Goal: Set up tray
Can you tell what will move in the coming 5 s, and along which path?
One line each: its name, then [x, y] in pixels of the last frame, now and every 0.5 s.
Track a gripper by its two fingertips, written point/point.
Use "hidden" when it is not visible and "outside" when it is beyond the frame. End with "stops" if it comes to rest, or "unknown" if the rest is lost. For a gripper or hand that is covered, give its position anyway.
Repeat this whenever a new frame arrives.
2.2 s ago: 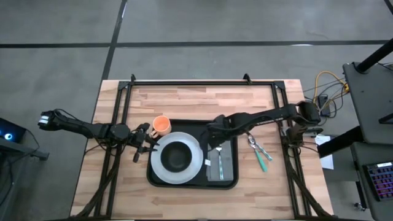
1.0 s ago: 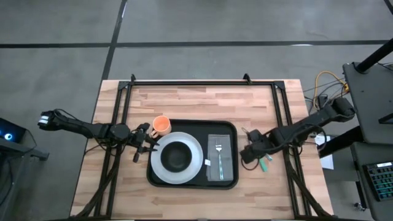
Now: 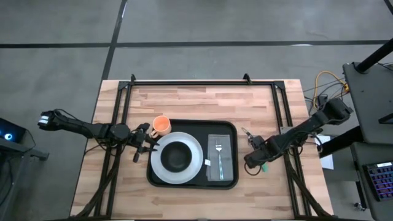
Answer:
spoon with green handle: [258, 156] [256, 156] [255, 156] [254, 156] [248, 155] [237, 156] [223, 159] [215, 160] stops
robot's right gripper: [256, 159]/[261, 156] [256, 159]/[260, 157] [256, 159]/[259, 158] [256, 159]/[257, 158] [251, 160]/[252, 160] [239, 158]/[240, 158] [223, 165]/[225, 165] [214, 162]/[215, 162] stops

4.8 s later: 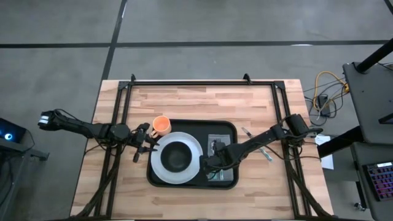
knife with patterned handle: [257, 144] [257, 144] [257, 144] [257, 144] [257, 144] [257, 144] [257, 144] [257, 143] [255, 144] [243, 146] [232, 151]
robot's right gripper: [213, 163]/[215, 163] [211, 163]/[216, 163] [218, 161]/[223, 161] [237, 156]/[242, 155] [251, 152]/[256, 150] [259, 150]/[263, 148] [258, 151]/[263, 149] [258, 151]/[260, 151] [256, 154]/[256, 154] [244, 151]/[244, 151] [232, 158]/[232, 158]

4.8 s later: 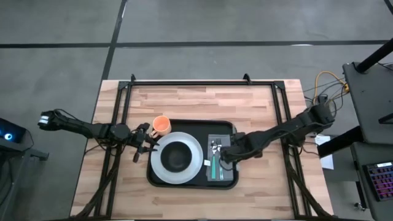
knife with patterned handle: [236, 147] [227, 155] stops
robot's right gripper: [236, 155]/[237, 155] [227, 164]/[228, 164] [226, 167]/[227, 167] [227, 164]/[227, 164] [225, 165]/[226, 165] [224, 165]/[227, 165] [224, 165]/[227, 165] [223, 160]/[227, 160] [212, 162]/[215, 161] [205, 154]/[206, 151] [202, 149]/[202, 146]

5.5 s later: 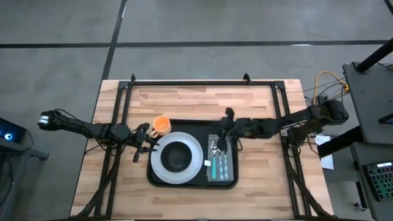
robot's right gripper: [208, 128]/[208, 125] [212, 121]/[213, 118] [216, 116]/[217, 114] [224, 121]/[225, 119] [236, 130]/[237, 127] [243, 128]/[243, 125] [249, 125]/[249, 122] [248, 120]/[249, 118] stops

